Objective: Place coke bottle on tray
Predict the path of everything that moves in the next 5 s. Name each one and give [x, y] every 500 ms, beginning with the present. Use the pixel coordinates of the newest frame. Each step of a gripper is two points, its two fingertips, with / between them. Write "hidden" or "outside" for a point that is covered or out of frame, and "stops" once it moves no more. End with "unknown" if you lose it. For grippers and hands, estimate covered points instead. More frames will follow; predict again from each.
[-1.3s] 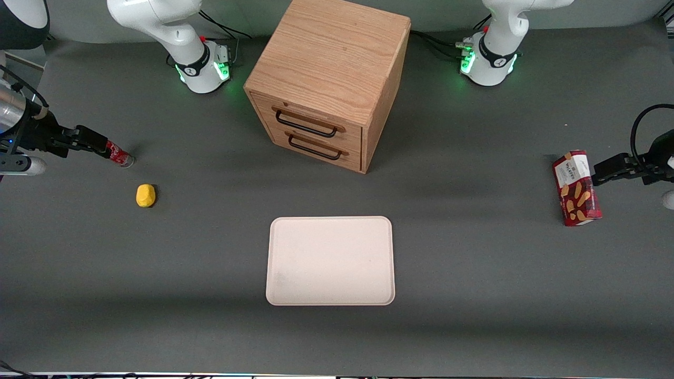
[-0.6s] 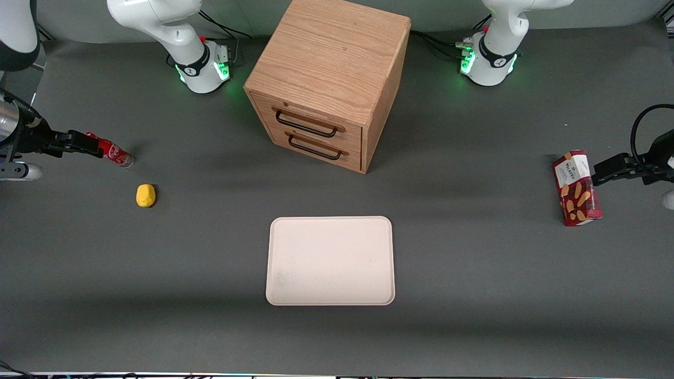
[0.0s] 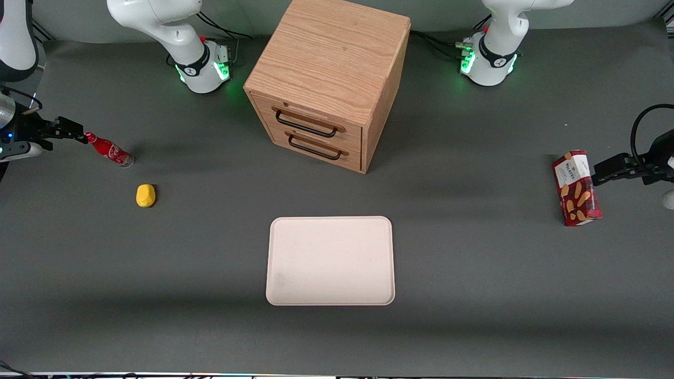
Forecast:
red coke bottle: [111, 151] [111, 151] [111, 151] [111, 151] [111, 151] [111, 151] [105, 151] [97, 152] [100, 162] [133, 185] [183, 227]
left gripper: [84, 140]/[82, 127] [96, 139]/[95, 127] [100, 136]/[100, 125] [102, 135]/[102, 124] [103, 135]/[103, 124] [97, 137]/[97, 127] [90, 138]/[90, 127] [82, 139]/[82, 128] [84, 147]/[83, 135] [117, 170]/[117, 156] [169, 211]/[171, 198]

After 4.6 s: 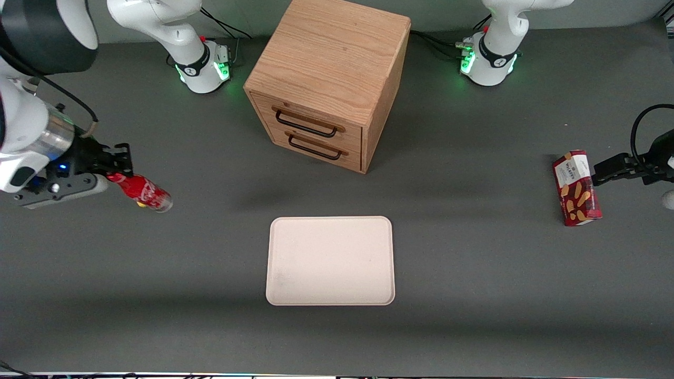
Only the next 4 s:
red coke bottle: [143, 192] [196, 239] [251, 275] [275, 282] [279, 277] [279, 271] [280, 264] stops
left gripper: [127, 177]/[128, 163] [182, 222]/[185, 209] [240, 259]/[243, 248] [266, 269]/[270, 259] [271, 267]/[276, 258] [272, 265]/[278, 257] [276, 264]/[280, 252] [264, 260]/[268, 249] [199, 254]/[202, 242]

